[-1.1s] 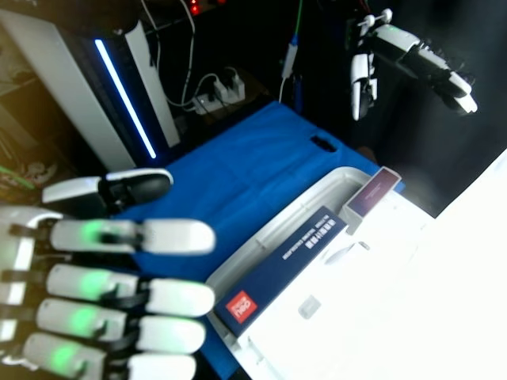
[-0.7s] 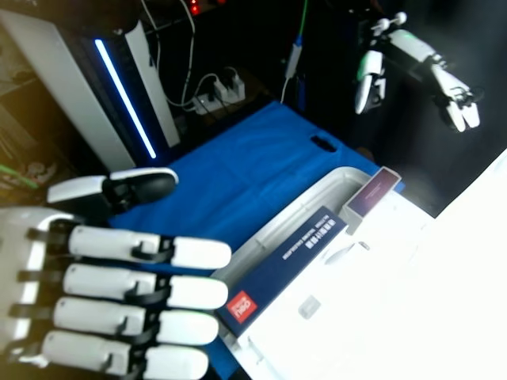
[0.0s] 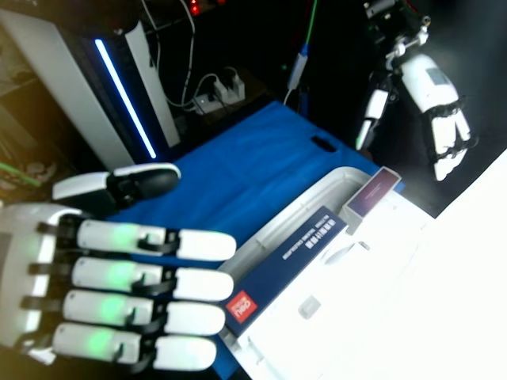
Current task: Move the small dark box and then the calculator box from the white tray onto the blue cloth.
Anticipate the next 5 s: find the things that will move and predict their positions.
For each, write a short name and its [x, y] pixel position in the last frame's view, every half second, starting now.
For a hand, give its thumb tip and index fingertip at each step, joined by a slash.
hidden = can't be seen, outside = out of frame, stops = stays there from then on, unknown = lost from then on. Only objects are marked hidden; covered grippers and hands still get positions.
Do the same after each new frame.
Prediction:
small dark purple and white box: [371, 199] [371, 199] [371, 199] [372, 191] [367, 173] [330, 146] [300, 152] stops
left robot hand: [178, 173]/[234, 246] [176, 168]/[235, 242] [177, 162]/[237, 228] [177, 159]/[238, 220] [180, 158]/[241, 214] [187, 153]/[251, 204] [187, 149]/[253, 201] [189, 147]/[257, 198] [189, 148]/[257, 195] [192, 153]/[258, 192] [203, 178]/[278, 228]
right robot hand: [359, 148]/[440, 178] [353, 163]/[430, 197] [354, 172]/[411, 203] [362, 170]/[398, 194] [364, 152]/[389, 174] [336, 121]/[356, 149] [308, 129]/[323, 154] [303, 127]/[316, 151] [300, 127]/[317, 153] [292, 127]/[326, 160] [296, 118]/[340, 149]

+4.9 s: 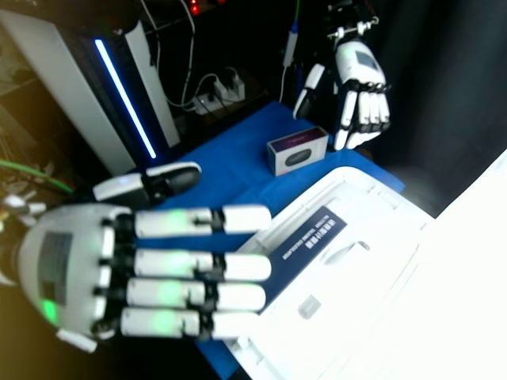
navy and white calculator box: [283, 275] [283, 275] [283, 275] [283, 275] [282, 274] [279, 265] [278, 234] [275, 186] [257, 173] [239, 179] [234, 184]
left robot hand: [199, 171]/[269, 217] [219, 206]/[311, 274] [224, 242]/[314, 338] [232, 259]/[313, 348] [237, 268]/[301, 340] [228, 274]/[270, 316] [225, 245]/[275, 284] [220, 204]/[275, 228] [205, 188]/[258, 207] [191, 188]/[238, 207] [191, 186]/[239, 207]
right robot hand: [296, 117]/[338, 148] [295, 123]/[347, 152] [288, 115]/[355, 130] [287, 102]/[372, 98] [286, 92]/[383, 79] [284, 93]/[380, 83] [286, 101]/[382, 102] [301, 107]/[403, 124] [310, 104]/[412, 121] [314, 108]/[409, 123] [310, 112]/[401, 125]

